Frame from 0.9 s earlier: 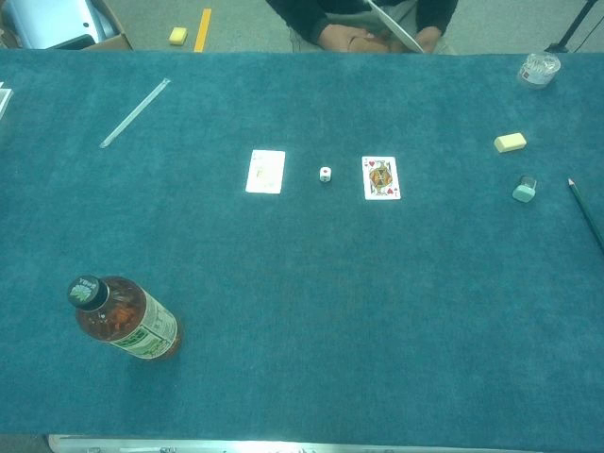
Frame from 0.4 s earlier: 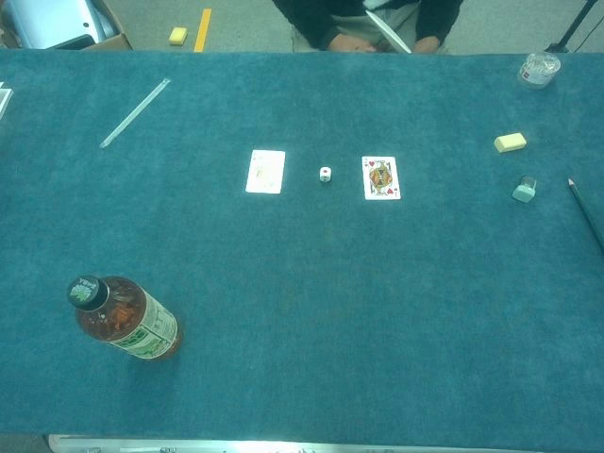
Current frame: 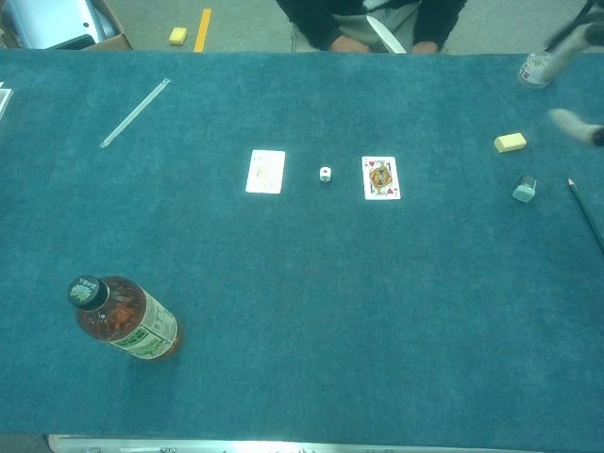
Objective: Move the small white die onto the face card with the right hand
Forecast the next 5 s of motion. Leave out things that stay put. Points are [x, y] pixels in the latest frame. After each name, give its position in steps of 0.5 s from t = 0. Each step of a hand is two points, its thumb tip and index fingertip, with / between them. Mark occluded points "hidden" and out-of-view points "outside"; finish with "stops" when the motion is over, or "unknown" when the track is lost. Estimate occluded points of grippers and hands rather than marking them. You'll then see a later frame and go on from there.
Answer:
small white die: [326, 175] [326, 175] [326, 175] [326, 175] [326, 175] [326, 175] [326, 175] [330, 161] [323, 140] [317, 148] [379, 153]
white five-fingered robot hand: [552, 114]/[544, 78] [424, 123]/[418, 102] [366, 150]/[361, 129] [342, 169]/[337, 153] [325, 179]/[322, 164] [325, 180]/[320, 166] [325, 181]/[322, 168] [330, 168]/[327, 155] [324, 140]/[317, 113] [322, 115]/[302, 35] [379, 118]/[357, 40]
human hand on the left: [366, 48]/[369, 57] [358, 50]/[361, 59] [355, 51]/[358, 61] [354, 51]/[357, 61] [355, 51]/[358, 61] [355, 51]/[358, 61] [355, 51]/[358, 61] [350, 23]/[346, 39] [342, 14]/[338, 26] outside [242, 49]/[226, 52]
human hand on the right: [412, 53]/[414, 62] [413, 53]/[414, 63] [415, 53]/[417, 63] [415, 53]/[417, 63] [416, 52]/[417, 62] [416, 52]/[417, 62] [416, 52]/[417, 62] [408, 53]/[411, 62] [394, 51]/[398, 60] [383, 45]/[387, 57] outside

